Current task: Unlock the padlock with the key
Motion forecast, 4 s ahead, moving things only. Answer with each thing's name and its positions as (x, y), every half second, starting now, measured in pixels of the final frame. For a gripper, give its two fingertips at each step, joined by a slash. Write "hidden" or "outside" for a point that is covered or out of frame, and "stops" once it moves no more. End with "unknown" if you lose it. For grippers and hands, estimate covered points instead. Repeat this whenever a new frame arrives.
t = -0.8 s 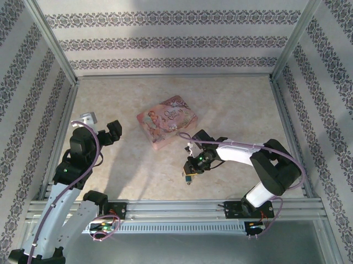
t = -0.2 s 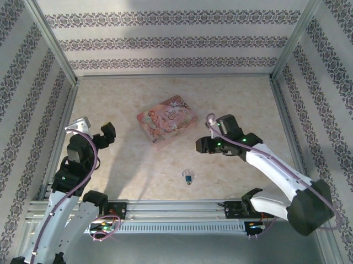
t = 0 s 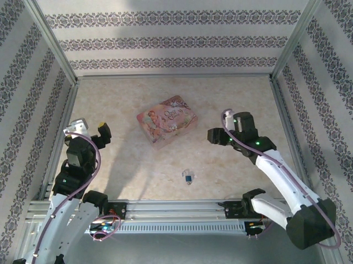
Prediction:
robot's left gripper: (79, 131)/(102, 124) (76, 131)/(100, 124) (78, 132)/(101, 126) (84, 135)/(106, 130) (87, 136)/(109, 131) (90, 135)/(111, 131) (96, 132)/(116, 130) (100, 128)/(120, 127) (103, 124)/(122, 123)
robot's right gripper: (209, 133)/(219, 133) (230, 128)/(249, 131) (232, 130)/(251, 132) (229, 125)/(247, 126) (227, 125)/(246, 125) (230, 119)/(248, 120) stops

